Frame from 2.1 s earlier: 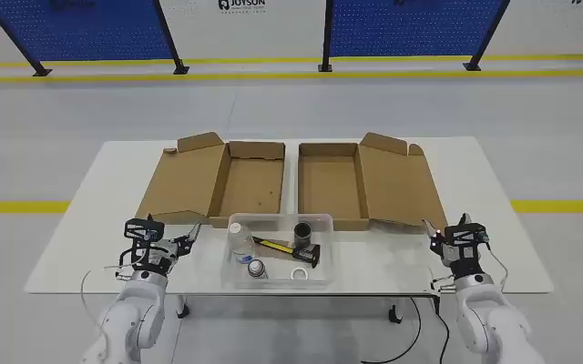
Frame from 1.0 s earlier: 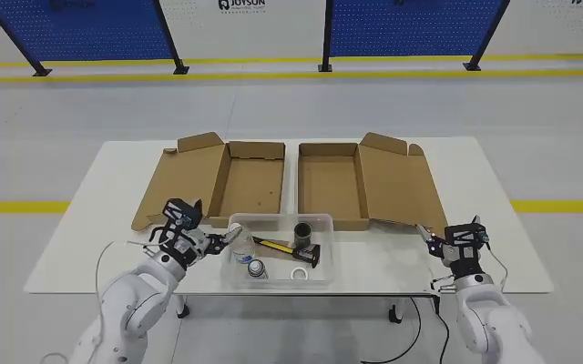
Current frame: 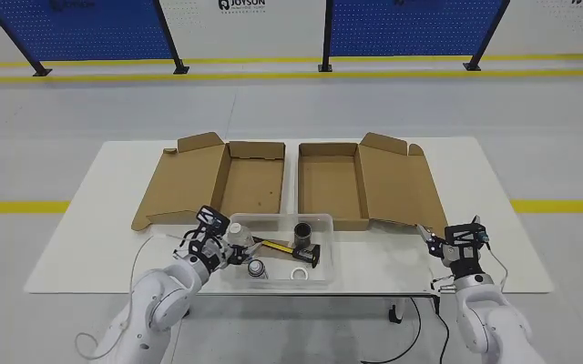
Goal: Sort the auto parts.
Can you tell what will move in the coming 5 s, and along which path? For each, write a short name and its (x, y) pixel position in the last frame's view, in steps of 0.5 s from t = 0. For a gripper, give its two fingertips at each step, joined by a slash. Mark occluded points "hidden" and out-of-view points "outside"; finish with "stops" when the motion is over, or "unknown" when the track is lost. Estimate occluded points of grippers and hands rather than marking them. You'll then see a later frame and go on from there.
clear water bottle: (240, 243) (241, 243) (242, 243) (244, 242) (247, 241) (251, 238) (250, 233) (245, 227) (241, 231) (235, 192) (238, 187)
robot's left gripper: (223, 220)/(263, 247) (223, 224)/(263, 246) (230, 225)/(260, 241) (226, 221)/(264, 243) (232, 221)/(267, 245) (240, 223)/(262, 237) (239, 216)/(261, 229) (235, 212)/(257, 229) (231, 212)/(254, 230) (222, 175)/(249, 189) (223, 171)/(251, 182)

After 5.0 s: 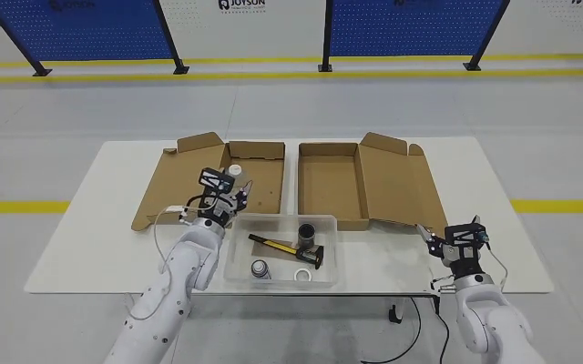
robot's left gripper: (223, 171)/(251, 182) (229, 173)/(255, 183) (223, 172)/(248, 179) (216, 172)/(256, 184) (206, 159)/(256, 175) (219, 181)/(264, 214) (219, 224)/(263, 253) (217, 223)/(260, 251) (234, 241)/(278, 270) (239, 248)/(281, 273) (246, 252)/(280, 272)

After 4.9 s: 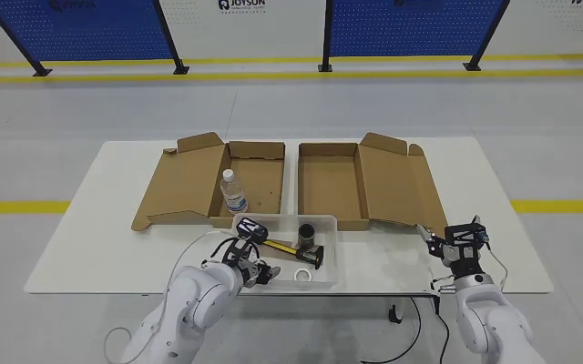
small white-capped bottle: (261, 270) (261, 270) (261, 270) (264, 267) (272, 264) (272, 254) (259, 230) (244, 209) (230, 204) (224, 204) (221, 205)
robot's left gripper: (245, 251)/(281, 272) (249, 255)/(278, 272) (253, 260)/(273, 271) (255, 257)/(273, 267) (268, 250)/(285, 263) (273, 252)/(290, 269) (265, 227)/(284, 242) (229, 197)/(251, 205) (218, 197)/(239, 203) (213, 195)/(233, 199) (210, 196)/(230, 201)

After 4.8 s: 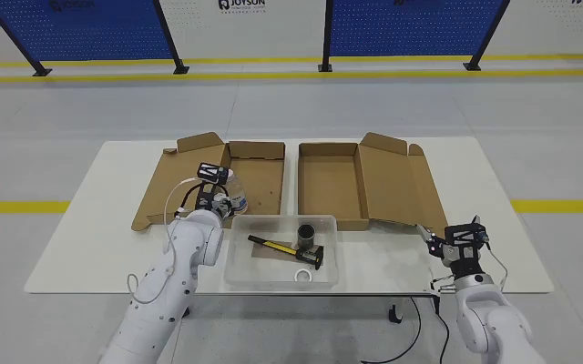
robot's left gripper: (210, 195)/(230, 200) (211, 194)/(231, 199) (213, 195)/(232, 200) (212, 196)/(230, 201) (200, 196)/(240, 205) (199, 194)/(249, 205) (200, 205)/(253, 220) (226, 230)/(274, 252) (260, 223)/(306, 251) (280, 221)/(317, 240) (285, 222)/(307, 232)

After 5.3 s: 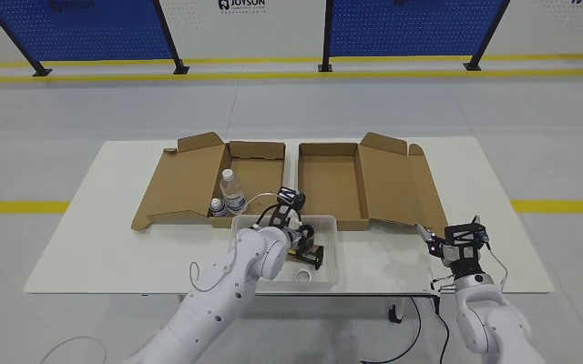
dark metal cylinder: (306, 237) (306, 239) (299, 245) (296, 245) (295, 244) stops
black and yellow caliper: (288, 250) (287, 253) (283, 261) (282, 262) (282, 262) (283, 264) stops
robot's left gripper: (285, 223)/(308, 233) (284, 226)/(305, 234) (279, 231)/(299, 240) (279, 233)/(300, 243) (282, 235)/(296, 241) (287, 236)/(290, 237) (286, 235)/(287, 235) (274, 230)/(296, 238) (262, 224)/(307, 239) (260, 235)/(306, 239) (260, 239)/(299, 240)

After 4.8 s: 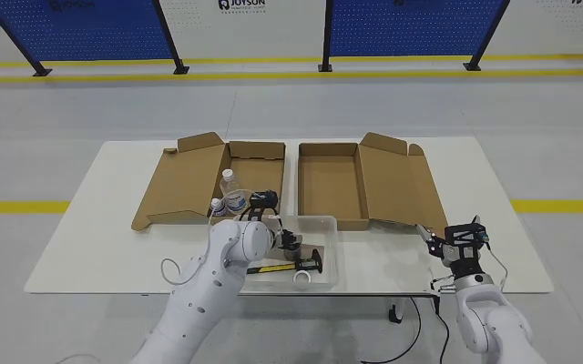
dark metal cylinder: (291, 248) (291, 248) (291, 248) (291, 243) (292, 238) (294, 244) (288, 234) (281, 202) (275, 194) (271, 195) (271, 200)
robot's left gripper: (257, 237)/(303, 238) (263, 241)/(294, 242) (272, 244)/(291, 244) (282, 242)/(284, 243) (284, 236)/(285, 236) (284, 241)/(286, 241) (278, 231)/(279, 231) (273, 197)/(274, 197) (268, 193)/(269, 193) (263, 195)/(264, 195) (264, 201)/(265, 201)

